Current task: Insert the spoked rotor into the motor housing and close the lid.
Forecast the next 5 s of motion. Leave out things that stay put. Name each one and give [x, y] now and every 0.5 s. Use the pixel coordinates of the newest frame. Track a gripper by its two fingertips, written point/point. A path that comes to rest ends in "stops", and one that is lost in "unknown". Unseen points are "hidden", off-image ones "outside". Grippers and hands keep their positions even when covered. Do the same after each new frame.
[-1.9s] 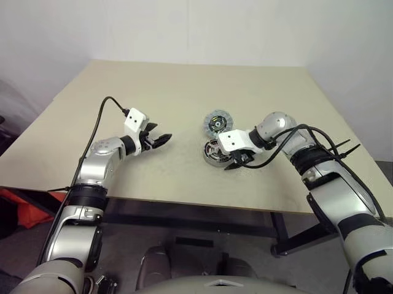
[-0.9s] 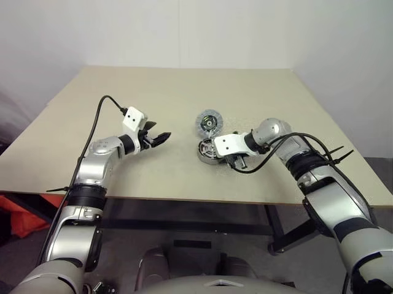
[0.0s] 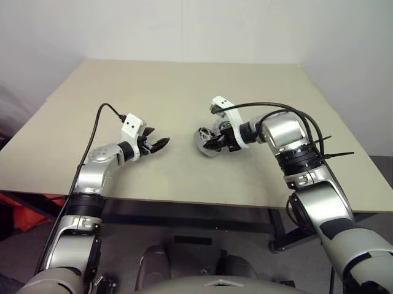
round metal motor housing: [208, 143] [200, 141] [194, 145] [191, 147] [191, 147] [191, 148] [190, 148] [189, 148] stops
round gray motor lid: [225, 127] [227, 143] [213, 131] [209, 124] [207, 123] [206, 122] stops
spoked rotor: [209, 139] [202, 140] [194, 143] [190, 144] [190, 145] [190, 146] [190, 146] [188, 146] stops
right gripper: [203, 146]/[214, 132] [192, 140]/[197, 129] [187, 143]/[192, 136] [190, 150]/[197, 141] [195, 162]/[201, 147] [202, 169]/[206, 152] [211, 169]/[209, 153] [212, 169]/[206, 153] [207, 168]/[201, 152] [203, 168]/[198, 152] [201, 166]/[196, 152]

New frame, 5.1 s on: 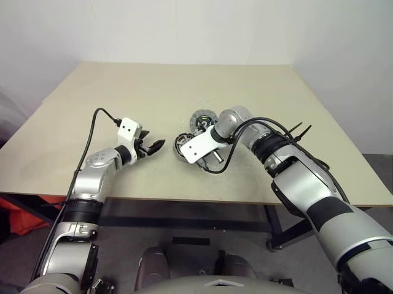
round metal motor housing: [187, 148] [189, 149] [190, 142] [209, 133] [198, 138] [192, 137] [188, 140] [181, 143] stops
round gray motor lid: [204, 123] [205, 125] [203, 129] [227, 132] [221, 149] [213, 144] [213, 138] [206, 129] [202, 123] stops
spoked rotor: [187, 145] [190, 145] [189, 141] hidden [201, 137] [195, 136] [190, 138] [180, 140] stops
right gripper: [201, 166]/[195, 151] [203, 165]/[196, 151] [203, 156]/[197, 142] [220, 144]/[214, 132] [202, 148]/[201, 135] [193, 148]/[194, 135] [192, 149]/[190, 135] [190, 145]/[186, 132] [181, 105]/[184, 96] [235, 116]/[239, 126] [212, 121]/[214, 129]

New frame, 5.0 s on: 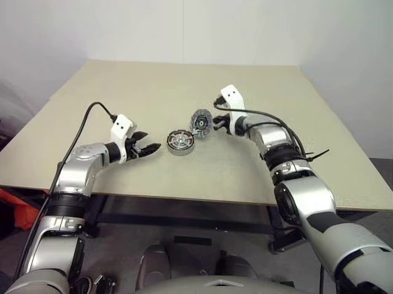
round metal motor housing: [181, 142] [180, 142] [178, 143] [174, 145] stops
round gray motor lid: [201, 123] [192, 126] [182, 135] [174, 142] stops
left gripper: [161, 144]/[148, 134] [162, 143]/[148, 133] [160, 141]/[147, 130] [157, 144]/[144, 133] [154, 147]/[140, 136] [149, 155]/[136, 143] [147, 159]/[134, 147] stops
right gripper: [212, 121]/[214, 129] [190, 117]/[194, 127] [178, 130]/[182, 142] [173, 137]/[176, 149] [166, 126]/[175, 146] [166, 141]/[178, 139] [166, 150]/[179, 135] [166, 148]/[178, 134] [166, 145]/[177, 134] [165, 143]/[175, 133] [163, 142]/[173, 132]

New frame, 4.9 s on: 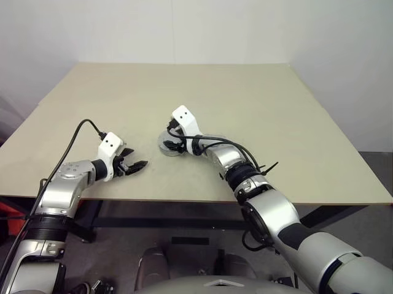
left gripper: [149, 161]/[134, 150] [153, 157]/[139, 147] [163, 128]/[157, 141] [166, 132]/[163, 142] [167, 137]/[163, 143] [167, 138]/[163, 143] [167, 140]/[163, 145] [167, 141]/[163, 146] [168, 142]/[163, 146] [164, 141]/[160, 146] [163, 139]/[159, 145]
right gripper: [163, 142]/[173, 132] [163, 142]/[173, 132] [164, 142]/[174, 132] [166, 142]/[174, 132] [167, 142]/[177, 134] [171, 136]/[185, 140] [183, 137]/[197, 143] [195, 138]/[209, 146] [180, 140]/[193, 151] [170, 137]/[184, 151] [167, 134]/[180, 148]

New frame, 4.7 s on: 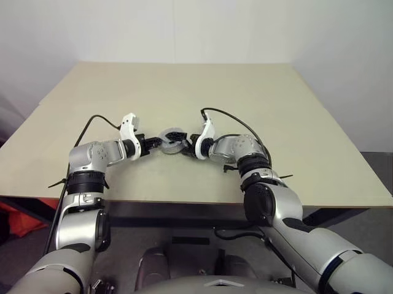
round metal motor housing: [173, 142] [173, 139] [173, 136] [169, 120] [165, 109] [164, 108] [164, 108] [165, 109] [156, 111] [117, 121] [107, 132]
round gray motor lid: [173, 138] [173, 136] [173, 133] [168, 116] [165, 106] [164, 104] [164, 104] [165, 105] [156, 108] [117, 118] [106, 129]
left gripper: [162, 140]/[159, 145] [163, 139]/[160, 145] [164, 137]/[160, 145] [144, 119]/[138, 135] [141, 108]/[136, 129] [152, 102]/[152, 125] [159, 97]/[160, 122] [159, 99]/[158, 121] [150, 103]/[148, 122] [111, 114]/[113, 132] [100, 123]/[103, 140]
right gripper: [166, 135]/[180, 150] [168, 133]/[180, 147] [171, 131]/[180, 143] [168, 114]/[176, 130] [165, 104]/[172, 121] [164, 102]/[172, 120] [164, 101]/[173, 120] [163, 98]/[175, 120] [166, 95]/[178, 119] [182, 95]/[192, 113] [191, 99]/[200, 117]

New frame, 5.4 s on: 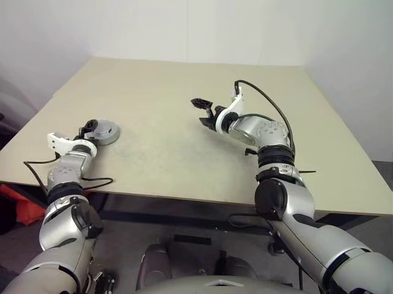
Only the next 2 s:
left gripper: [95, 120]/[98, 141] [53, 137]/[57, 157] [110, 88]/[93, 96] [149, 111]/[133, 110] [182, 128]/[166, 118]
right gripper: [191, 100]/[199, 119] [190, 110]/[201, 126] [208, 118]/[222, 116] [220, 126]/[235, 118] [230, 132]/[246, 121]

